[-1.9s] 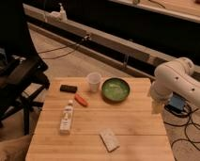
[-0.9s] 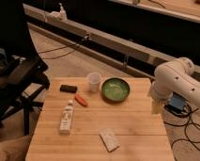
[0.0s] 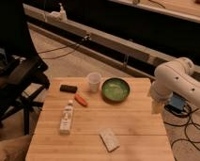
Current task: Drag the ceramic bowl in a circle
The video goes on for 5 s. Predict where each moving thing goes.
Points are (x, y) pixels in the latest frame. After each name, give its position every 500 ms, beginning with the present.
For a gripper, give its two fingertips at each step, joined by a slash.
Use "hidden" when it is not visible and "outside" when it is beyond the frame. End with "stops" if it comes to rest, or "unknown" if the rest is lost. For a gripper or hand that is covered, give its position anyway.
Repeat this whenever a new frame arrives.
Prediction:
robot's right gripper: (155, 114)/(150, 96) (153, 106)/(147, 88) (142, 100)/(134, 83) (135, 104)/(127, 87) (134, 105)/(126, 88) (128, 107)/(122, 91) (123, 107)/(117, 92) (120, 105)/(114, 91) (117, 107)/(112, 94) (115, 100)/(114, 97) (123, 104)/(123, 103)

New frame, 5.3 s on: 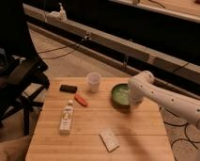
green ceramic bowl: (125, 96) (132, 91) (122, 89) (129, 97) (130, 100) (123, 98) (117, 100) (125, 97) (128, 94) (115, 95) (123, 100)
robot's right gripper: (132, 107)/(132, 106) (136, 103)/(135, 102) (126, 101)/(125, 100) (131, 112)/(130, 110) (140, 111)/(139, 110) (128, 103)/(128, 102) (125, 112)/(125, 111) (140, 116)/(139, 115) (134, 105)/(133, 104) (122, 105)/(121, 104) (134, 114)/(133, 113)

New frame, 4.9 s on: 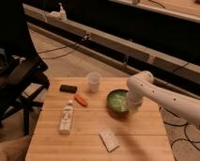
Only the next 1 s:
green ceramic bowl: (121, 101) (130, 96) (123, 92)
robot's right gripper: (131, 114)/(130, 113) (136, 109)/(136, 108) (128, 104)/(127, 103)

